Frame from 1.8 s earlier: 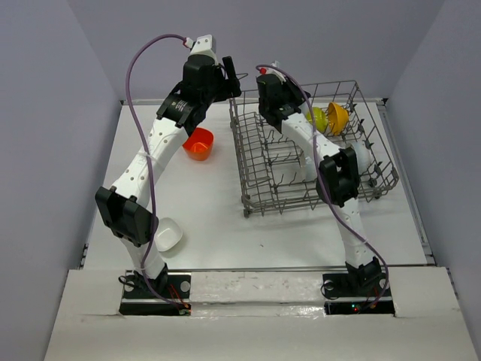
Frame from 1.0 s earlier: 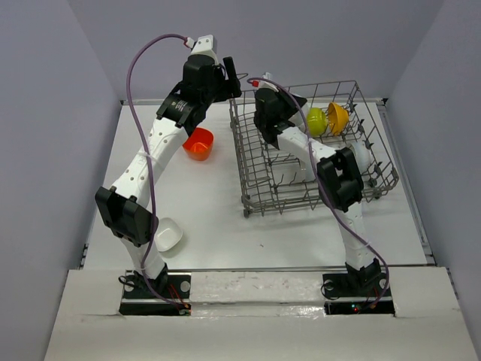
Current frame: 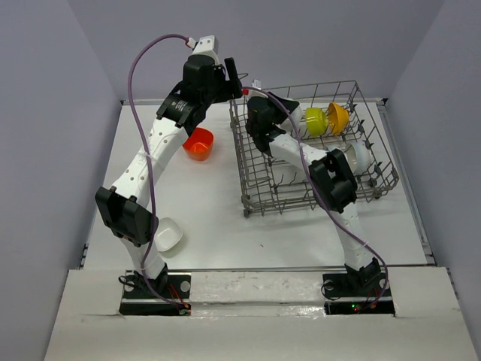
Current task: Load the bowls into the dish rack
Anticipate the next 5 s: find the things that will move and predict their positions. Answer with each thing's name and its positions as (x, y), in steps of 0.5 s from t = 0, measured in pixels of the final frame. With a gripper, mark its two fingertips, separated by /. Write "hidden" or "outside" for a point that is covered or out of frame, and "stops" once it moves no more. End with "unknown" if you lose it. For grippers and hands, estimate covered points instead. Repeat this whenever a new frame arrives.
robot's right gripper: (299, 104)/(299, 103) (300, 102)/(301, 101) (305, 100)/(306, 99) (304, 101)/(305, 100) (302, 102)/(302, 101) (300, 102)/(300, 101) (298, 102)/(299, 102) (297, 103)/(297, 102) (289, 105)/(291, 103) (287, 107)/(290, 104) (286, 109)/(290, 106)

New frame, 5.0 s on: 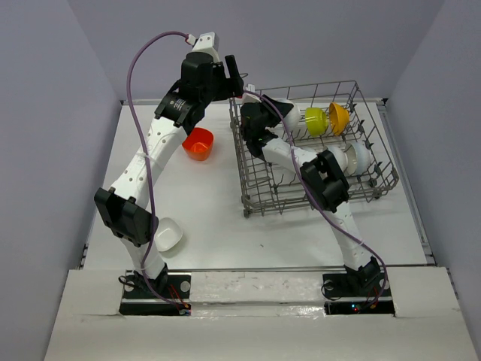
round white bowl: (287, 115) (287, 116) (286, 117) (282, 120) (279, 122) (277, 124) (276, 125) hidden (276, 125) stops
robot's left gripper: (219, 85)/(242, 82) (219, 85)/(242, 82) (219, 85)/(242, 82) (219, 85)/(242, 82) (220, 85)/(243, 82) (220, 85)/(243, 82) (220, 83)/(243, 81) (217, 82)/(240, 79) (203, 92)/(227, 88) (175, 134)/(199, 128) (168, 169)/(190, 160)
robot's right gripper: (286, 109)/(290, 106) (286, 111)/(290, 107) (282, 113)/(288, 107) (274, 116)/(282, 110) (268, 121)/(280, 114) (264, 125)/(280, 114) (257, 124)/(275, 112) (266, 122)/(287, 111) (287, 108)/(315, 103) (301, 118)/(331, 118) (264, 149)/(286, 143)

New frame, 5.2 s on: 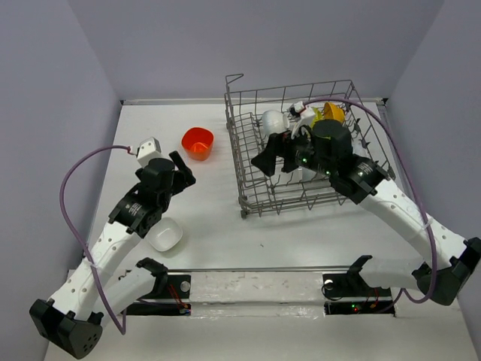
square green bowl with white inside: (165, 235) (165, 235) (165, 235) (163, 237) (161, 239) (176, 209) (210, 149) (213, 155) (207, 158) (205, 157) (202, 159)
robot's left gripper: (168, 180)/(189, 170) (153, 186)/(172, 173) (99, 166)/(118, 148) (91, 169)/(110, 152) (94, 170)/(114, 152) (106, 165)/(128, 150) (144, 153)/(164, 144) (171, 140)/(189, 135) (180, 138)/(198, 136) (181, 144)/(197, 145) (185, 144)/(194, 146)
robot's right gripper: (251, 161)/(271, 152) (202, 208)/(221, 191) (171, 235)/(188, 217) (167, 235)/(179, 222) (172, 227)/(172, 227) (189, 193)/(189, 193) (235, 138)/(235, 138) (234, 145)/(234, 145) (226, 146)/(226, 146) (222, 144)/(222, 144) (218, 145)/(218, 145)

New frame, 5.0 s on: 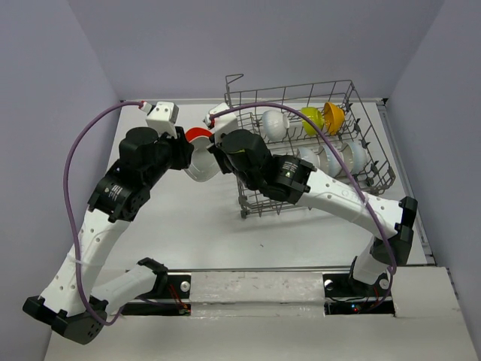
square green bowl with white inside: (202, 159) (206, 158) (205, 155) (205, 153) (207, 151) (209, 147) (208, 147) (206, 147) hidden hidden (289, 86)
robot's left gripper: (186, 145)/(193, 146) (192, 149)/(192, 149) (190, 150)/(190, 150) (189, 150)/(189, 150) (193, 145)/(193, 145) (197, 144)/(197, 144) (196, 144)/(196, 144) (195, 146)/(195, 146) (189, 141)/(199, 143) (176, 118)/(200, 119) (173, 114)/(197, 114)
robot's right gripper: (218, 145)/(218, 145) (221, 139)/(221, 139) (213, 138)/(223, 131) (219, 135)/(229, 126) (214, 169)/(221, 158) (205, 177)/(214, 163) (203, 170)/(208, 161) (201, 167)/(201, 167) (201, 165)/(201, 165) (226, 144)/(226, 144) (281, 78)/(281, 78)

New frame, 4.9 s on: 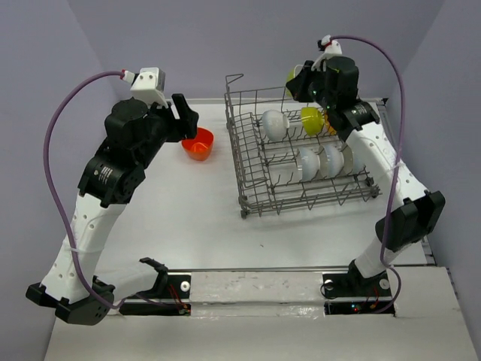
square green bowl with white inside: (297, 81) (259, 103) (250, 113) (246, 123) (244, 133) (246, 137) (246, 138) (249, 137) stops
robot's left gripper: (173, 114)/(197, 114) (175, 117)/(199, 117) (177, 117)/(201, 117) (178, 117)/(202, 117) (178, 118)/(202, 118) (178, 118)/(201, 118) (176, 119)/(200, 119) (177, 119)/(201, 119) (178, 119)/(201, 119) stops
robot's right gripper: (285, 84)/(285, 84) (255, 100)/(255, 100) (249, 106)/(249, 106) (239, 122)/(239, 122) (238, 128)/(238, 128) (241, 131)/(241, 131) (243, 131)/(245, 133) (251, 129)/(254, 132) (253, 128)/(258, 130) stops

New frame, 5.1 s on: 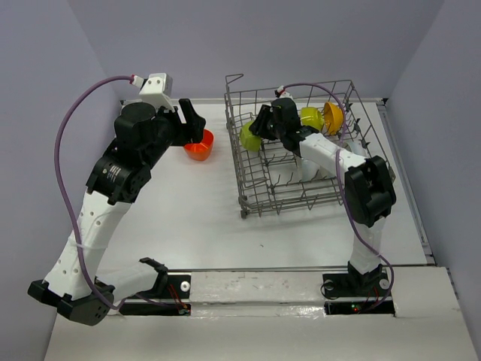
robot's left gripper: (181, 119)/(204, 120) (181, 119)/(204, 120) (182, 119)/(205, 119) (181, 117)/(204, 114) (178, 119)/(195, 112) (169, 129)/(184, 122) (177, 144)/(190, 138) (182, 149)/(191, 145) (187, 147)/(187, 147) (174, 120)/(174, 120) (171, 140)/(171, 140)
robot's right gripper: (253, 128)/(260, 130) (256, 128)/(264, 130) (265, 148)/(274, 149) (267, 142)/(277, 143) (286, 113)/(299, 116) (298, 122)/(313, 125) (298, 127)/(313, 129) (296, 129)/(311, 131) (280, 126)/(295, 125) (210, 157)/(226, 143) (192, 175)/(204, 156)

